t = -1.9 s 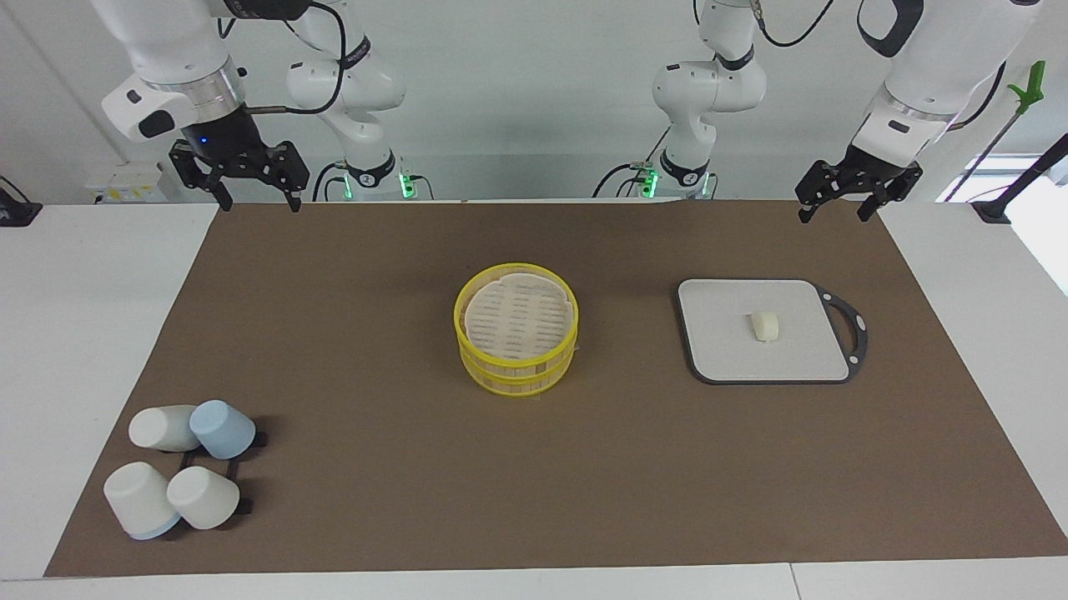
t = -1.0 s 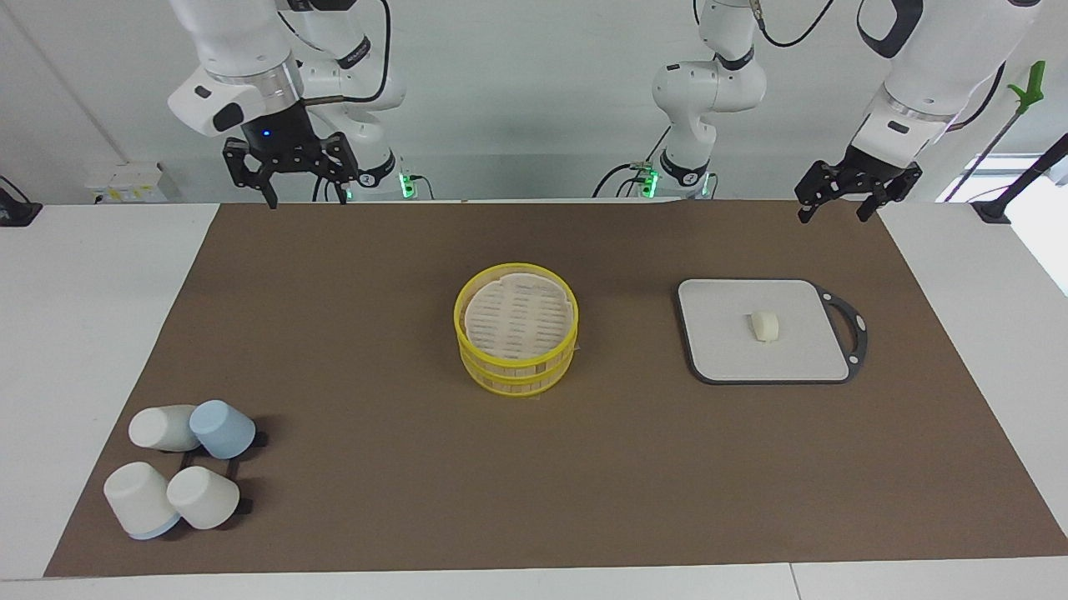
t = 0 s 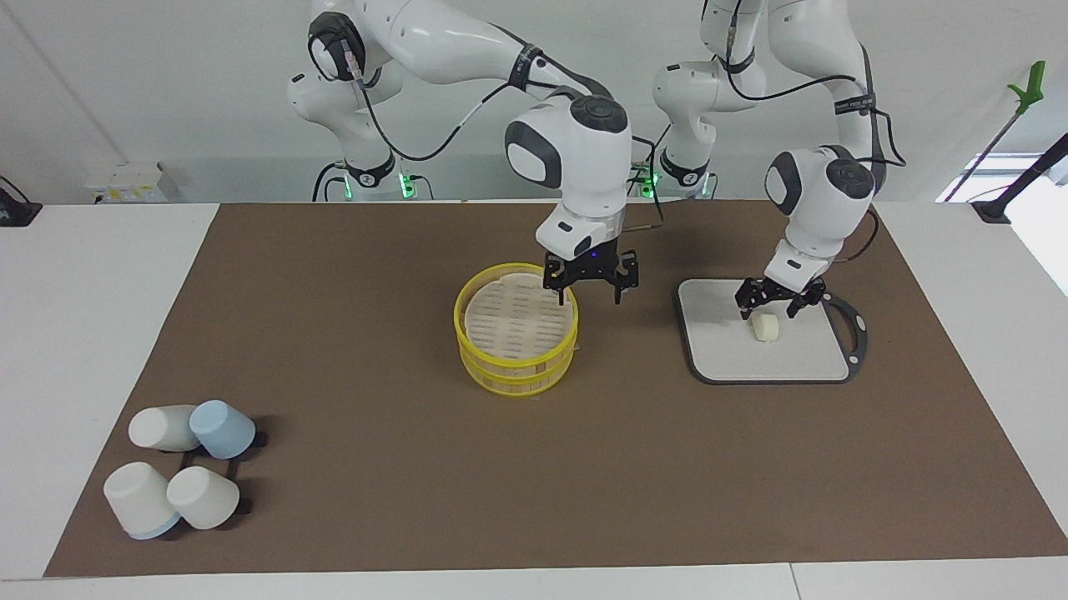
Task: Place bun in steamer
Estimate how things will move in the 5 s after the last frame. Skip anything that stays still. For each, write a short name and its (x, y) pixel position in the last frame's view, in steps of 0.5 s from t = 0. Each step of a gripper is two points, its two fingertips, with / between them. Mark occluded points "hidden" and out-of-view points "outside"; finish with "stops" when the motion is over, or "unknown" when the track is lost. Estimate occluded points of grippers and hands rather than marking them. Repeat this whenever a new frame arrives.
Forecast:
yellow-rimmed steamer lid: (516, 318) (516, 318) (516, 318) (516, 318) (495, 318) (417, 315) (328, 315) (310, 317) (310, 315) (353, 337) (480, 317)
small white bun: (764, 327) (764, 327) (766, 328) (783, 316) (793, 270) (776, 253) (598, 297) (541, 330) (532, 332) (531, 332) hidden
robot's left gripper: (746, 316)/(789, 314) (745, 326)/(786, 324) (757, 329)/(771, 329) (775, 317)/(790, 316) (786, 262)/(802, 260) (772, 252)/(789, 250) (589, 297)/(604, 294) (527, 334)/(541, 332) (515, 337)/(551, 330) (622, 303)/(667, 289) (763, 262)/(813, 253)
robot's right gripper: (562, 303)/(614, 302) (564, 319)/(602, 318) (561, 321)/(594, 320) (570, 322)/(579, 322) (569, 320)/(573, 320) (480, 313)/(484, 313) (399, 314)/(404, 314) (382, 316)/(387, 315) (383, 314)/(388, 314) (417, 328)/(422, 327) (557, 307)/(562, 307)

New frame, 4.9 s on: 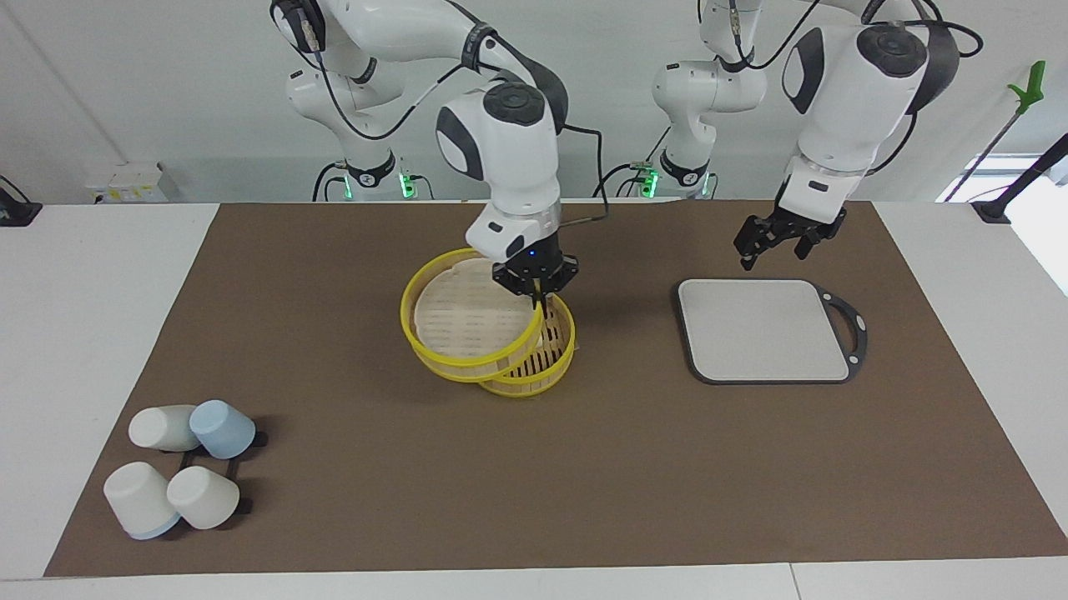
yellow-rimmed steamer lid: (472, 315) (506, 323) (512, 322) stops
robot's left gripper: (748, 267)/(798, 256) (794, 251)/(847, 245) (798, 239)/(850, 234) stops
robot's right gripper: (538, 307)/(543, 307) (566, 326)/(570, 326) (572, 326)/(576, 326) (573, 326)/(578, 326) (572, 322)/(576, 322) (573, 322)/(577, 322) (556, 319)/(595, 319) (458, 300)/(513, 309) (301, 230)/(363, 236) (246, 230)/(308, 232) (240, 231)/(302, 234)

